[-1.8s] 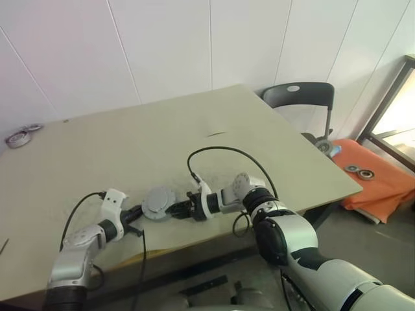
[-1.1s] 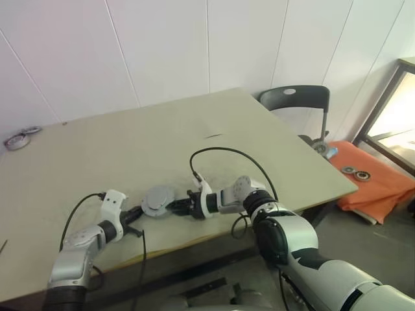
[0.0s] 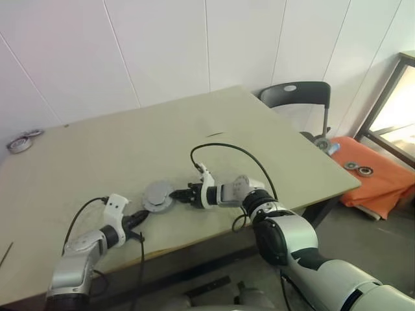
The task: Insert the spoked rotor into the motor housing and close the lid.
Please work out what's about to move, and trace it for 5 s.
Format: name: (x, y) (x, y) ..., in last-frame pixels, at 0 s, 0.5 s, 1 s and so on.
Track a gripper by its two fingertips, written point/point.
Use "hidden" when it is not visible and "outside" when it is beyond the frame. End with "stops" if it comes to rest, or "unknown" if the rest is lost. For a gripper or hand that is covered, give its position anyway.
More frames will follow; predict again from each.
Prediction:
left gripper: (150, 211)/(148, 213) (149, 211)/(147, 213) (148, 211)/(147, 214) (151, 211)/(149, 214) (156, 211)/(154, 213) (159, 210)/(157, 213) (163, 209)/(161, 212) (166, 213)/(164, 214) (152, 210)/(150, 213) (142, 205)/(140, 207) (137, 196)/(135, 199)
right gripper: (169, 195)/(172, 198) (168, 196)/(172, 199) (167, 196)/(171, 199) (166, 197)/(170, 198) (164, 201)/(167, 202) (163, 201)/(167, 202) (165, 195)/(169, 197) (165, 189)/(172, 194) (163, 190)/(170, 197) (161, 190)/(169, 198) (160, 190)/(168, 198)

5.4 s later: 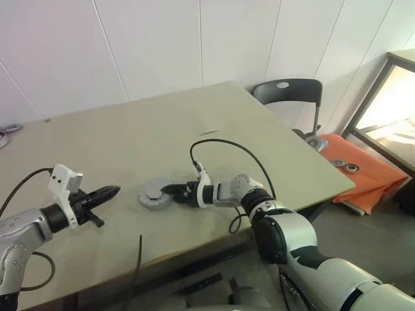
round gray motor housing with lid: (155, 194) (152, 196) (149, 196) (151, 194) (152, 193) (155, 192) (159, 192) (170, 198) stops
left gripper: (121, 187)/(119, 190) (117, 185)/(115, 188) (122, 188)/(120, 190) (131, 184)/(129, 186) (140, 180)/(138, 182) (144, 179)/(143, 182) (147, 180)/(146, 183) (160, 185)/(159, 188) (161, 184)/(159, 187) (152, 181)/(150, 183) (150, 184)/(148, 187)

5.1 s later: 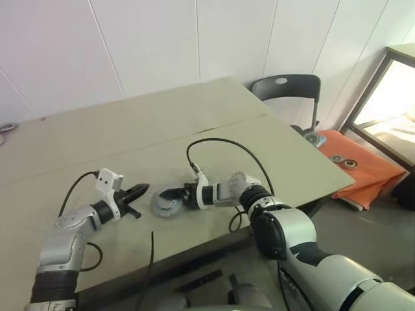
round gray motor housing with lid: (169, 201) (160, 201) (161, 187) (158, 184) (158, 186) (158, 187) (158, 187) (159, 190) (162, 192) (166, 192) (166, 192)
left gripper: (150, 185)/(148, 187) (144, 192)/(144, 195) (139, 191)/(137, 194) (134, 189)/(135, 193) (126, 189)/(136, 197) (124, 188)/(134, 201) (138, 198)/(141, 213) (143, 209)/(143, 215) (147, 194)/(146, 199) (151, 177)/(151, 186) (152, 179)/(152, 190)
right gripper: (159, 195)/(167, 203) (150, 193)/(159, 202) (150, 178)/(159, 188) (147, 176)/(156, 186) (147, 178)/(156, 188) (147, 180)/(156, 189) (147, 181)/(156, 190) (147, 184)/(157, 193) (150, 186)/(159, 194) (154, 186)/(163, 194) (155, 187)/(164, 195)

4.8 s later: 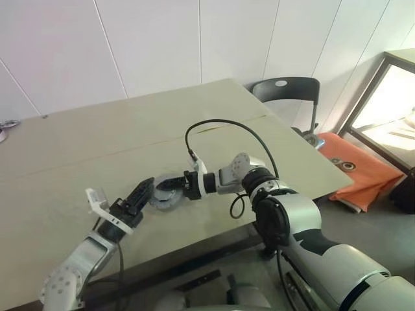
round gray motor housing with lid: (167, 192) (165, 192) (163, 191) (162, 191) (162, 191) (162, 189) (159, 187) (151, 185) (148, 183) (149, 180) (150, 178)
left gripper: (154, 178)/(153, 188) (150, 181)/(150, 192) (147, 184)/(147, 196) (147, 180)/(147, 194) (150, 175)/(149, 190) (154, 168)/(153, 183) (146, 169)/(147, 185) (136, 177)/(142, 193) (141, 169)/(145, 186) (148, 160)/(149, 177) (147, 157)/(148, 175)
right gripper: (156, 187)/(165, 195) (154, 187)/(163, 194) (152, 186)/(161, 194) (151, 186)/(160, 194) (151, 185)/(160, 193) (152, 183)/(161, 192) (148, 179)/(157, 188) (140, 176)/(149, 186) (137, 173)/(147, 183) (138, 171)/(147, 181) (139, 169)/(148, 180)

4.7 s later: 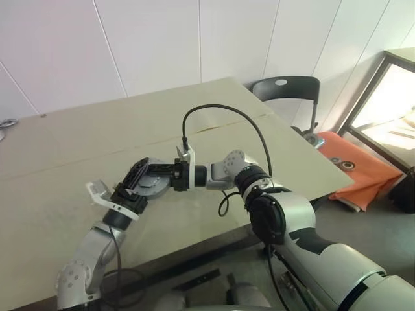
left gripper: (148, 157)/(149, 175) (147, 157)/(148, 175) (145, 155)/(145, 172) (141, 154)/(142, 172) (139, 158)/(141, 172) (137, 158)/(140, 172) stops

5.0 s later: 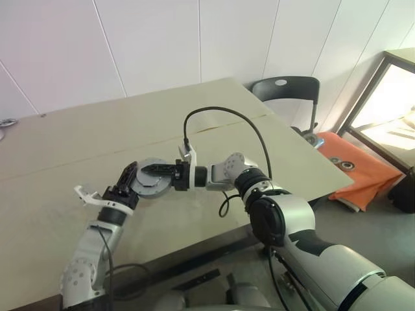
round gray motor housing with lid: (151, 178) (153, 180) (155, 181) (141, 182) (101, 185) (31, 199) (7, 209) (41, 203) (41, 205) (43, 207) (45, 207)
left gripper: (136, 161)/(139, 174) (139, 162)/(141, 175) (141, 163)/(143, 176) (124, 164)/(128, 178) (80, 168)/(86, 182) (9, 181)/(19, 194) outside (21, 189)/(27, 201) (24, 190)/(28, 205) (37, 186)/(42, 201) (64, 176)/(76, 184)
right gripper: (141, 170)/(150, 180) (143, 174)/(151, 183) (145, 177)/(153, 186) (150, 179)/(158, 186) (152, 183)/(161, 187) (152, 184)/(160, 188) (154, 185)/(162, 189) (162, 185)/(169, 189) (162, 185)/(169, 189) (163, 185)/(169, 188) (166, 185)/(171, 187)

